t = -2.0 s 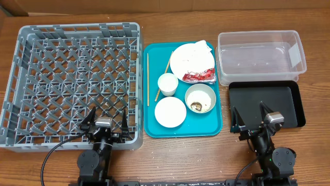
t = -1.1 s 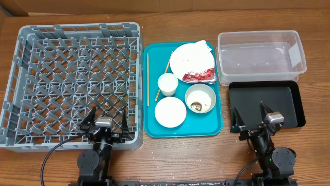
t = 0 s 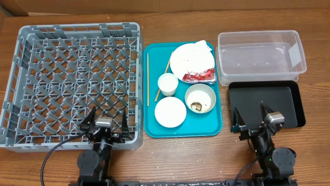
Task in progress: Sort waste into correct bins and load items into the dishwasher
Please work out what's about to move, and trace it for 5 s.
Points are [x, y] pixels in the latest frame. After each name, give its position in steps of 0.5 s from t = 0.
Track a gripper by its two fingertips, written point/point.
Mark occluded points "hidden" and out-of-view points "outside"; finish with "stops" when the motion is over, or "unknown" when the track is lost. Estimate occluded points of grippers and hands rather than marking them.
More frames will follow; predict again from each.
crumpled white napkin: [199, 57] [199, 57] [199, 57] [199, 57] [199, 57] [199, 57] [199, 58] [199, 59] [207, 24] hidden [245, 58]
robot's right gripper: [234, 107]/[260, 103] [234, 107]/[260, 102] [242, 98]/[272, 91] [230, 44]/[258, 35] [188, 30]/[211, 26] [178, 44]/[200, 47] [186, 51]/[205, 57] [197, 60]/[199, 61] [200, 42]/[200, 42] [256, 35]/[256, 35] [240, 51]/[257, 62]

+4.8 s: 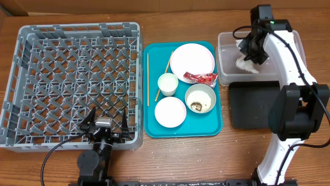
red foil wrapper: [201, 79] [201, 79] [201, 79] [201, 79] [204, 66] [207, 54] [246, 54] [252, 66] [252, 69] stops
robot's right gripper: [245, 53]/[253, 59] [226, 42]/[250, 49] [186, 71]/[204, 64] [186, 74]/[199, 66] [190, 76]/[191, 75] [193, 40]/[193, 40] [262, 36]/[262, 36] [260, 55]/[264, 60] [245, 41]/[259, 50] [202, 64]/[219, 68] [189, 86]/[201, 87]

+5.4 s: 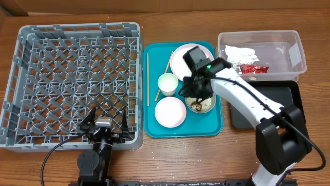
grey bowl: [200, 98] [201, 99] [205, 98] [216, 95] [246, 86] [256, 96] [262, 99] [258, 96] [260, 93] [265, 94] [267, 95]
white rice: [199, 101] [201, 102] [204, 101] [215, 98] [248, 89] [260, 101] [266, 110] [259, 113] [258, 112] stops
brown food piece: [196, 106] [198, 107] [203, 106] [214, 102] [247, 92] [260, 104] [268, 112] [270, 121] stops
robot's right gripper: [185, 94]/[195, 94] [185, 98]/[191, 98] [191, 100]/[191, 100] [197, 93]/[197, 93] [235, 77]/[235, 77] [249, 90]/[249, 90] [259, 95]/[259, 95] [258, 92]/[258, 92] [261, 89]/[261, 89] [270, 89]/[270, 89] [272, 88]/[272, 88]

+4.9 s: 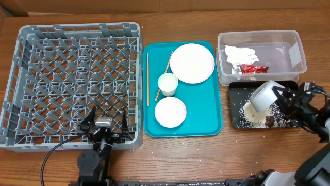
grey bowl: [267, 96] [269, 95] [269, 95] [269, 98] [270, 101] [274, 106] [266, 103] [228, 100] [206, 104] [203, 105] [202, 105]
robot's right gripper: [272, 89]/[272, 89] [275, 87]/[275, 87] [276, 87]/[276, 87] [275, 87]/[275, 87] [273, 90]/[273, 90] [273, 99]/[273, 99] [266, 88]/[266, 88] [207, 98]/[207, 98] [190, 102]/[190, 102] [186, 103]/[192, 103] [178, 85]/[185, 86]

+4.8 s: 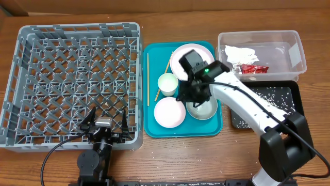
white cup: [168, 84] [168, 84] [168, 84] [168, 84] [168, 84] [169, 84] [170, 82] [174, 73] [171, 66] [156, 70] [155, 71]
robot's left gripper: [96, 109]/[124, 111] [96, 109]/[124, 111] [96, 108]/[124, 111] [96, 108]/[123, 110] [88, 108]/[119, 110] [94, 99]/[123, 96] [121, 99]/[143, 94] [145, 87]/[156, 82] [156, 81]/[156, 77] [156, 81]/[155, 77] [151, 75]/[150, 71]
robot's right gripper: [182, 98]/[189, 98] [181, 91]/[189, 91] [179, 96]/[187, 97] [171, 85]/[180, 85] [176, 82]/[185, 84] [179, 83]/[182, 84] [176, 86]/[176, 86] [196, 66]/[196, 66] [181, 68]/[181, 68] [166, 73]/[166, 73] [165, 75]/[165, 75]

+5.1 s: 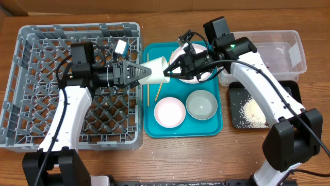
white cup: [154, 71] [148, 72] [142, 72] [135, 87] [127, 112] [123, 128] [124, 129] stops
robot's left gripper: [151, 75]/[150, 71] [150, 74]/[149, 71] [137, 69]/[139, 65] [117, 109]/[131, 104] [108, 125]/[122, 120] [108, 129]/[133, 119] [116, 93]/[144, 90] [157, 84]/[177, 93] [164, 87]/[178, 97] [162, 90]/[173, 100] [166, 102]/[167, 103]
robot's right gripper: [165, 75]/[165, 75] [164, 73]/[165, 73] [182, 69]/[194, 74] [190, 71]/[203, 76] [191, 74]/[205, 78] [192, 74]/[206, 79] [201, 71]/[217, 75] [230, 65]/[256, 74] [230, 65]/[257, 74] [229, 61]/[256, 69] [229, 61]/[257, 69]

